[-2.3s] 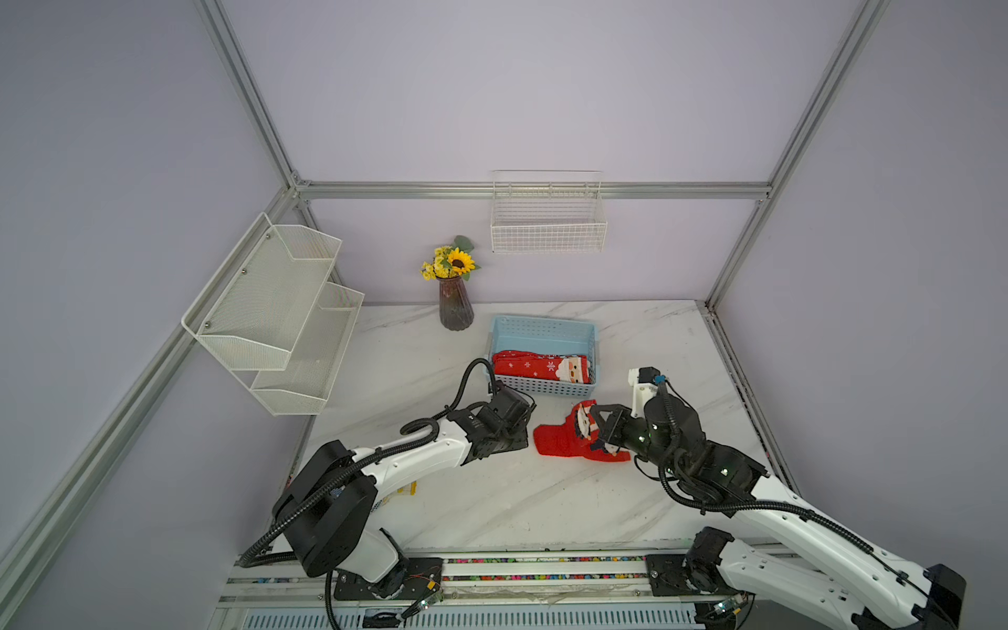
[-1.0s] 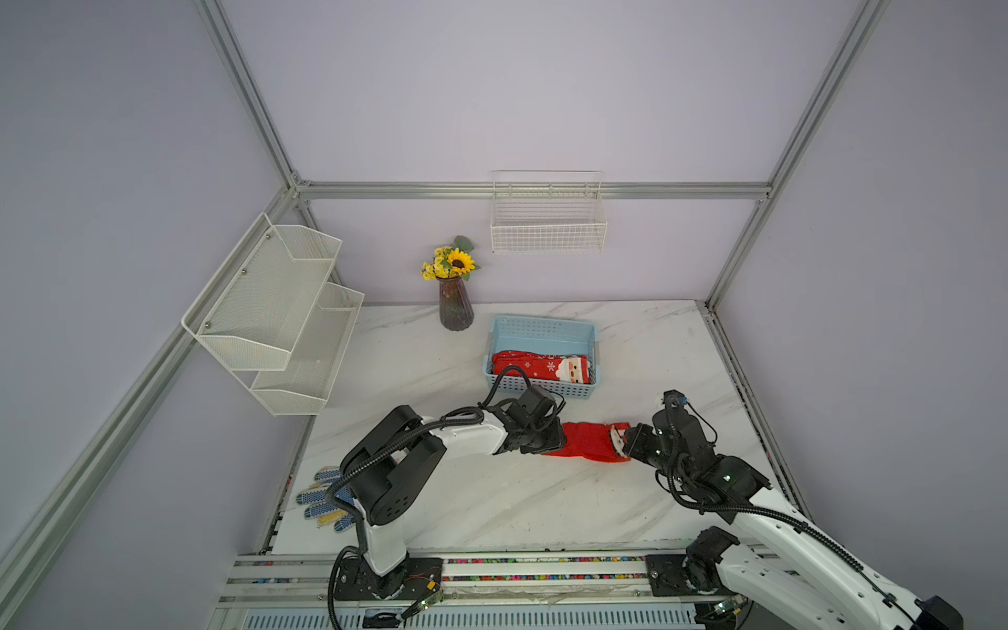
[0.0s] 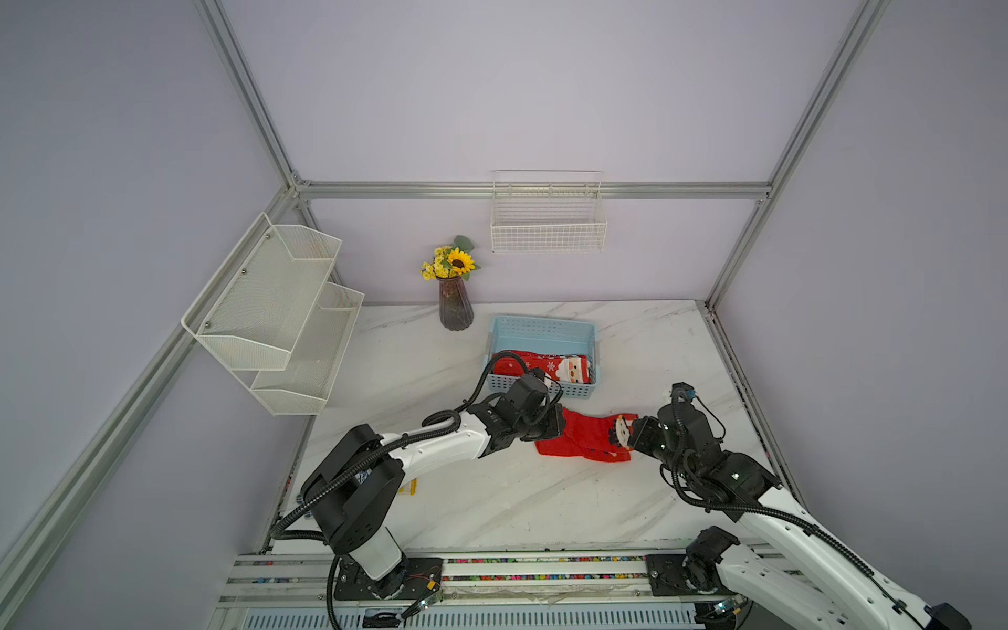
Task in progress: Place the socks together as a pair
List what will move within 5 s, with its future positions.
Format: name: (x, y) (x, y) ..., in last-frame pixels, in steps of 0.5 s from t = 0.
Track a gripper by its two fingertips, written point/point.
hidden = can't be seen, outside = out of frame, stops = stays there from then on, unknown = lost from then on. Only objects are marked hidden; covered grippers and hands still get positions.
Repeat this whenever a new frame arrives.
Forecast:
robot's left gripper: (565, 424)/(566, 424) (551, 432)/(552, 432) (547, 431)/(548, 431) (546, 429)/(547, 429) (540, 434)/(541, 434) (535, 433)/(536, 433) (529, 437)/(530, 437) (514, 444)/(537, 441) (522, 450)/(544, 447) (534, 450)/(535, 449) (528, 437)/(530, 437)
robot's right gripper: (633, 424)/(633, 424) (630, 428)/(630, 428) (633, 429)/(633, 429) (634, 437)/(634, 437) (635, 437)/(635, 437) (631, 439)/(631, 439) (627, 441)/(627, 441) (615, 437)/(631, 445) (611, 445)/(628, 454) (617, 446)/(617, 446) (614, 425)/(614, 425)

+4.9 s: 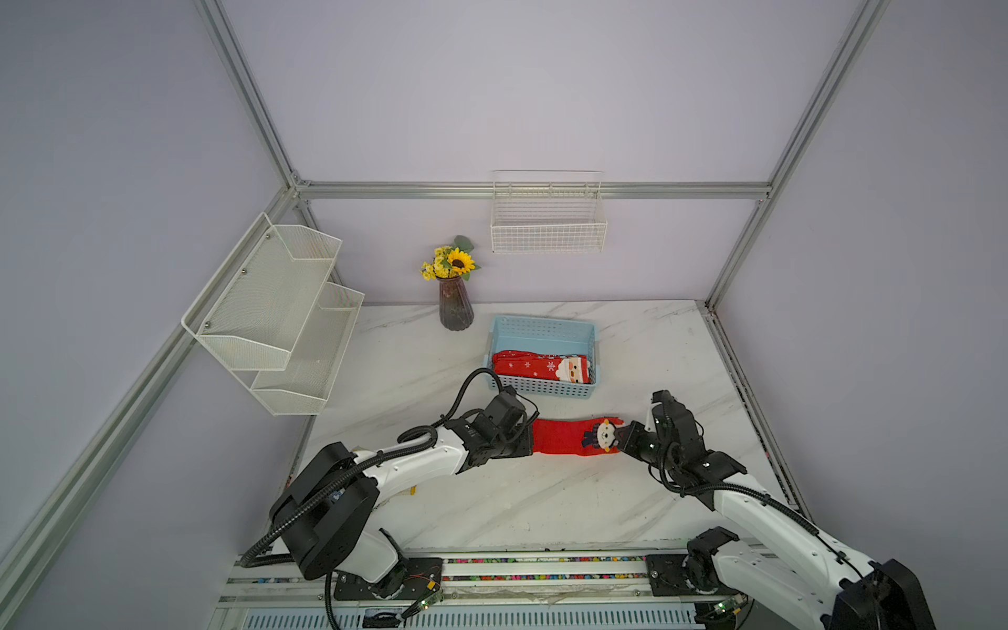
red sock with cartoon figure: (578, 436) (563, 388) (553, 362) (560, 337) (545, 322) (509, 334) (530, 358) (540, 363) stops
robot's left gripper: (529, 442)/(530, 441) (527, 380)/(528, 380) (500, 355)/(501, 355) (491, 350)/(504, 348) (463, 340)/(487, 329) (442, 347)/(466, 334) (447, 350)/(469, 338) (460, 360)/(482, 348) (444, 359)/(476, 342) (395, 373)/(436, 360) (363, 396)/(405, 380)
robot's right gripper: (615, 433)/(616, 433) (599, 373)/(599, 373) (579, 362)/(580, 362) (569, 313)/(569, 313) (556, 299)/(557, 300) (503, 315)/(503, 315) (562, 355)/(562, 355) (576, 350)/(576, 350) (592, 328)/(616, 334) (642, 354)/(681, 365) (652, 383)/(692, 393)

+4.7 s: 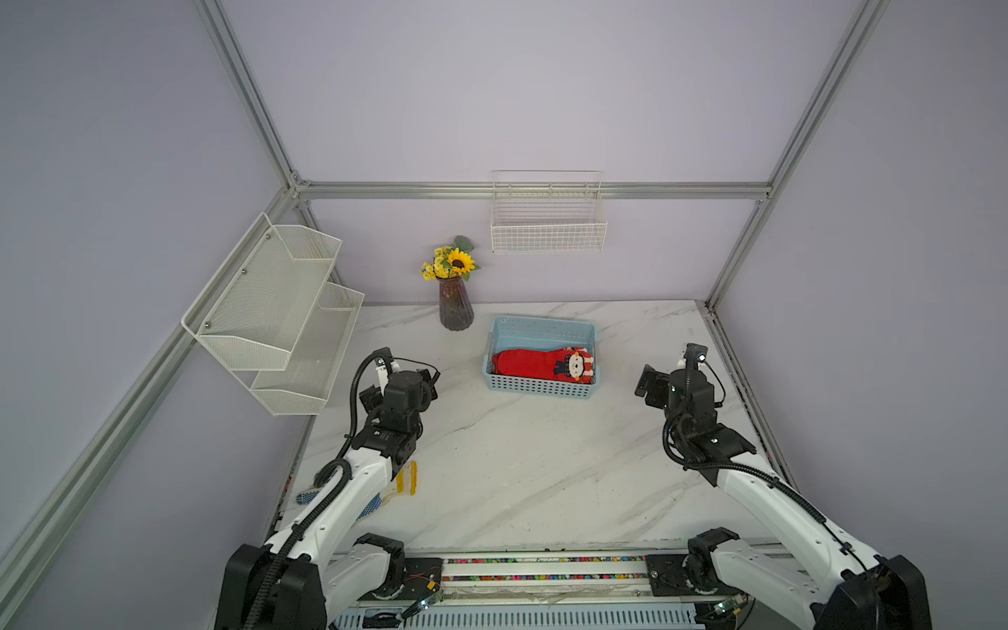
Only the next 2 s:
robot's left gripper: (377, 386)/(419, 372) (359, 404)/(400, 388) (371, 389)/(411, 380) stops
robot's right gripper: (646, 367)/(686, 377) (659, 390)/(699, 402) (650, 380)/(687, 388) (635, 370)/(670, 373) (635, 370)/(670, 374)

